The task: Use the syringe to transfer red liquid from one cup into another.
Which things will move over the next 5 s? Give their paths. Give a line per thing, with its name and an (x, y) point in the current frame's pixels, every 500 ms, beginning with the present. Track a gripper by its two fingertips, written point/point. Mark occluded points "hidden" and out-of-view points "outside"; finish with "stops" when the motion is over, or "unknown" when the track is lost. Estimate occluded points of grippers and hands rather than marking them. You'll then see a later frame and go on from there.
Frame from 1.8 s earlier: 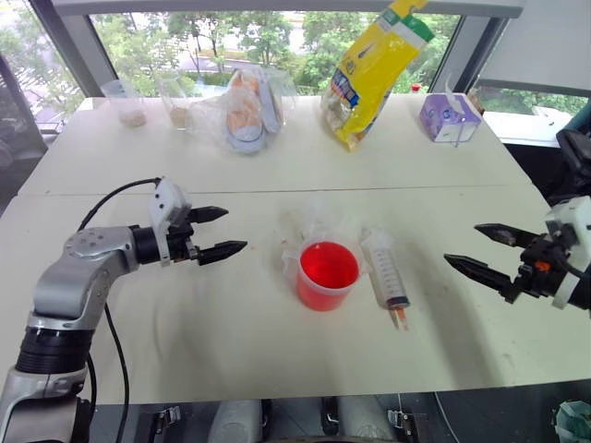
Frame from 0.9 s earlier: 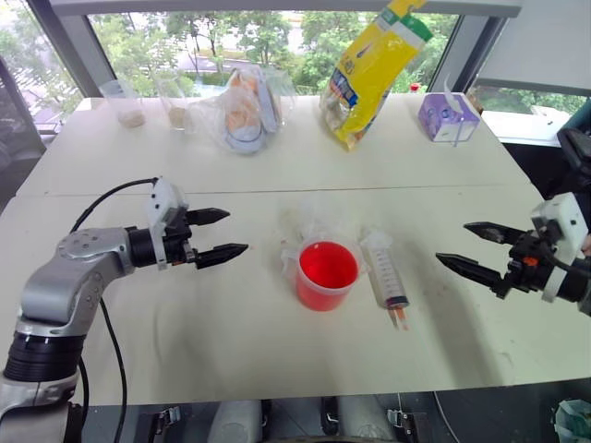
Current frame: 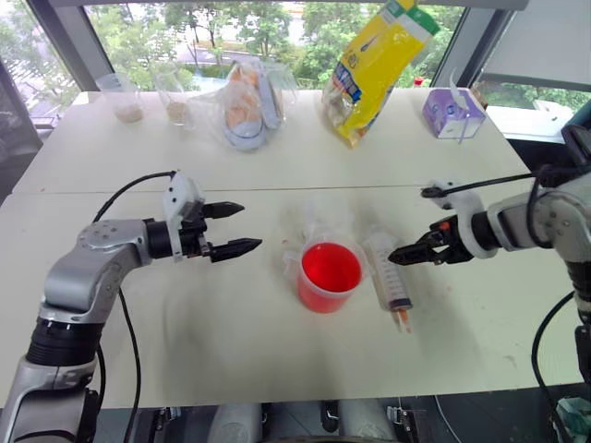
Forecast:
clear plastic syringe: (388, 274) (397, 269) (414, 208) (431, 147) (381, 171) (340, 218) (336, 229) (336, 231) (339, 228) (343, 220) (344, 217)
left gripper: (245, 208)/(262, 241) (248, 211)/(268, 245) (253, 194)/(271, 228) (257, 178)/(275, 212) (271, 157)/(281, 196) (300, 148)/(299, 196) (324, 149)/(323, 197) (343, 154)/(344, 197) (358, 174)/(358, 186) (365, 171)/(366, 176) (368, 165)/(369, 170)
right gripper: (412, 244)/(388, 258) (392, 263)/(375, 270) (409, 202)/(386, 213) (426, 142)/(396, 157) (376, 169)/(347, 185) (337, 214)/(311, 230) (334, 223)/(309, 239) (333, 224)/(308, 241) (336, 221)/(311, 237) (340, 215)/(314, 230) (341, 215)/(315, 230)

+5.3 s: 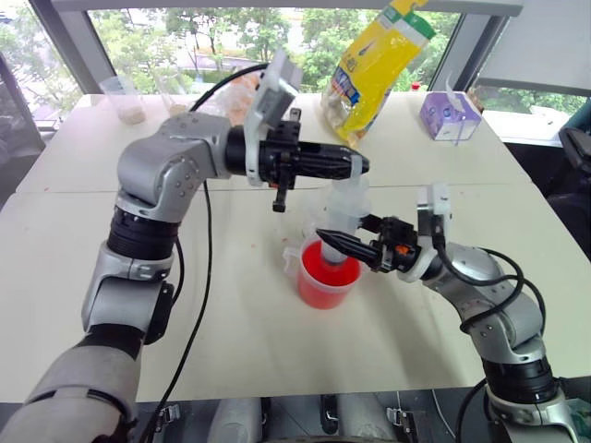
clear plastic syringe: (344, 216) (342, 215) (332, 219) (336, 196) (350, 132) (346, 127) (336, 150) (334, 155) (332, 158) stops
left gripper: (368, 162)/(369, 167) (366, 156)/(367, 165) (349, 138)/(353, 169) (297, 147)/(304, 187) (271, 133)/(281, 174) (287, 108)/(299, 151) (325, 104)/(337, 149) (350, 110)/(359, 140) (353, 114)/(359, 129) (349, 117)/(352, 126) (346, 117)/(349, 124)
right gripper: (341, 215)/(315, 231) (339, 216)/(314, 232) (331, 221)/(305, 237) (334, 199)/(306, 216) (346, 140)/(315, 156) (343, 132)/(316, 146) (335, 152)/(311, 165) (333, 158)/(310, 171) (332, 160)/(308, 173) stops

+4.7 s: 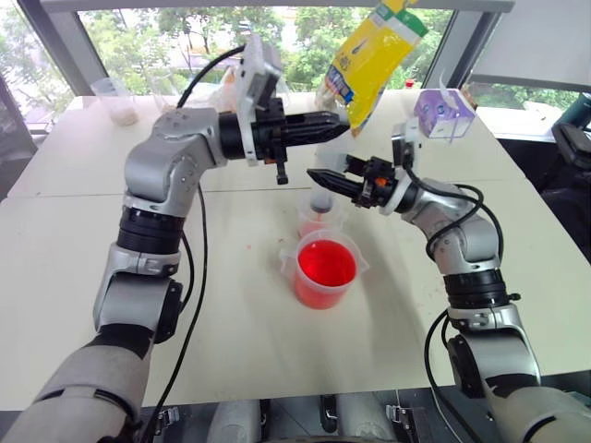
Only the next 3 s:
clear plastic syringe: (331, 161) (329, 159) (329, 154) (340, 130) (390, 176) (414, 234) (404, 245)
left gripper: (348, 117)/(351, 126) (345, 116)/(348, 124) (320, 93)/(339, 136) (284, 119)/(301, 159) (276, 150)/(291, 189) (283, 167)/(298, 208) (285, 174)/(300, 215)
right gripper: (330, 158)/(307, 171) (328, 156)/(305, 169) (329, 150)/(306, 164) (340, 125)/(316, 137) (388, 166)/(368, 176) (408, 220)/(391, 228) (404, 233)/(386, 242)

